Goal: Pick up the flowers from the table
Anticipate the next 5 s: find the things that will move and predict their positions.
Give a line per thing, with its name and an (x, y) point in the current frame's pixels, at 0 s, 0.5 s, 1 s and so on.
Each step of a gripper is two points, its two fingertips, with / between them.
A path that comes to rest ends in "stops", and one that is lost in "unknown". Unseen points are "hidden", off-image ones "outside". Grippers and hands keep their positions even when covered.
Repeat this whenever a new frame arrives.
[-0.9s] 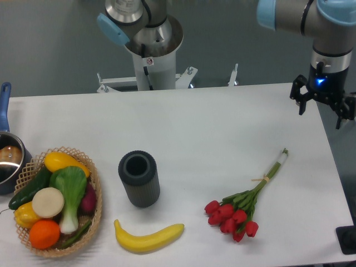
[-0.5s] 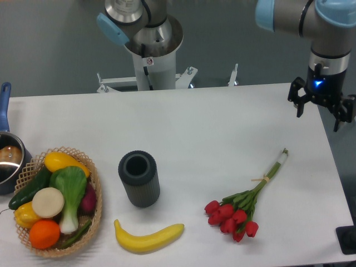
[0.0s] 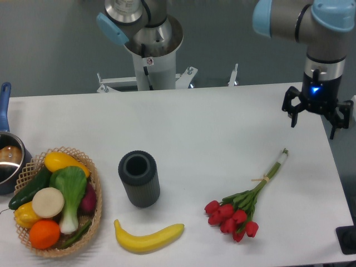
bunch of red tulips: (247, 200) (247, 200) (247, 200) (247, 200) (247, 200) (247, 200) (247, 200) (247, 200) (250, 201) (257, 197) (270, 187)
gripper: (332, 136)/(296, 125) (319, 156)/(284, 146) (299, 175)/(268, 161) (290, 187)/(261, 172) (272, 197)/(246, 180) (271, 197)/(245, 181) (267, 198)/(249, 186) (263, 196)/(253, 189) (262, 194)/(254, 190) (267, 188)/(261, 185) (278, 177)/(271, 175)

